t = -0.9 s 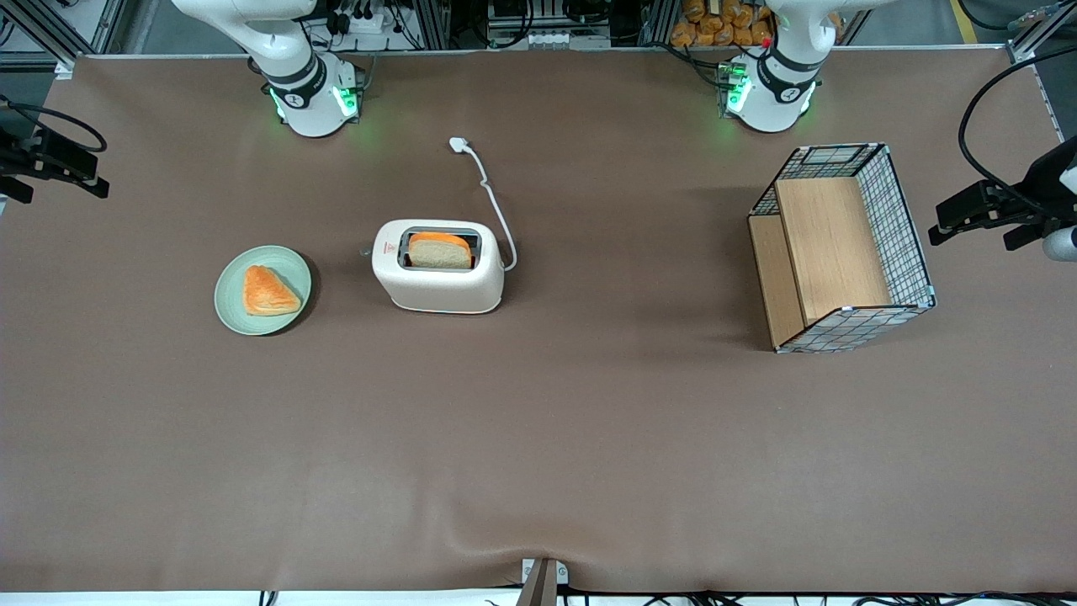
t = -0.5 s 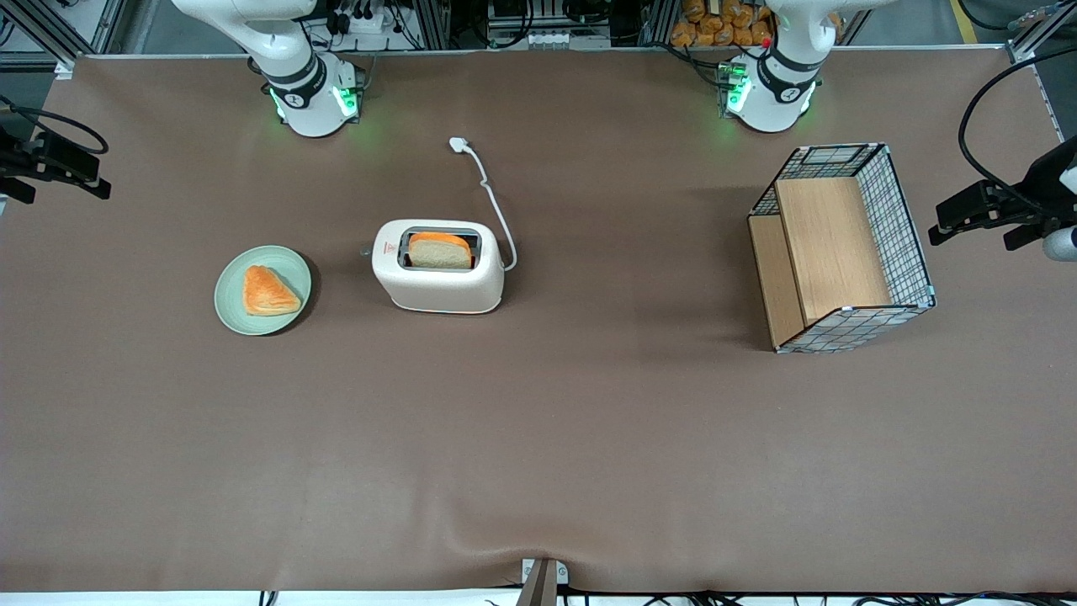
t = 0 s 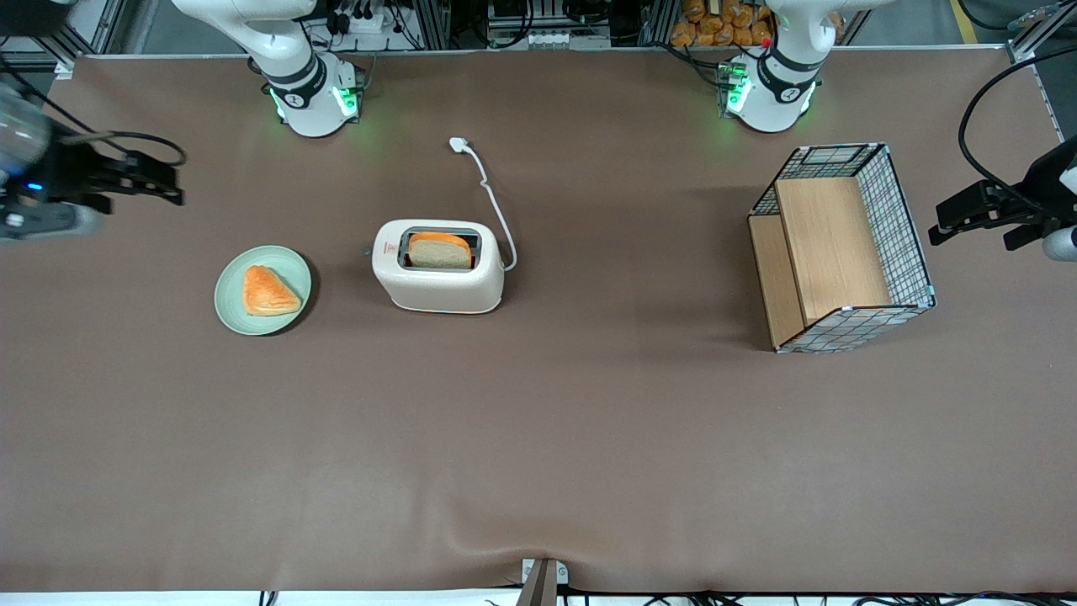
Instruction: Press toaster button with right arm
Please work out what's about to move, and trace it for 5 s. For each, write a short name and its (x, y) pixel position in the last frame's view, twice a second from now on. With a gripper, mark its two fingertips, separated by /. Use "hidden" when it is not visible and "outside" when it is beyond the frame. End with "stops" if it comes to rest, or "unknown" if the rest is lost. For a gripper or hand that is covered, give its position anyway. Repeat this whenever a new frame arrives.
gripper: (119, 208)/(184, 199) (205, 222)/(263, 212) (276, 227)/(300, 224) (324, 238)/(325, 238) (351, 244)/(351, 244) (363, 248)/(363, 248) (366, 250)/(366, 250) (369, 252)/(370, 252) stops

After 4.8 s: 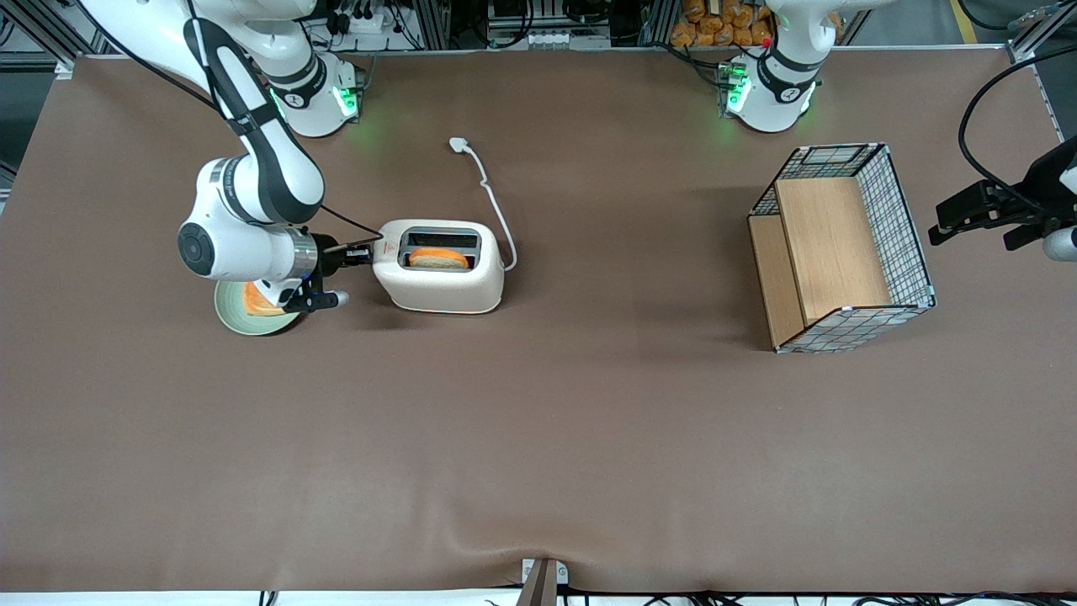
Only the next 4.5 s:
gripper: (373, 258)/(373, 258) (373, 260)/(374, 260) (373, 260)/(373, 260) (373, 260)/(373, 260) (368, 255)/(368, 255) (301, 273)/(307, 272) (196, 284)/(240, 274) (81, 259)/(144, 252) (32, 206)/(100, 201) (36, 199)/(103, 198)

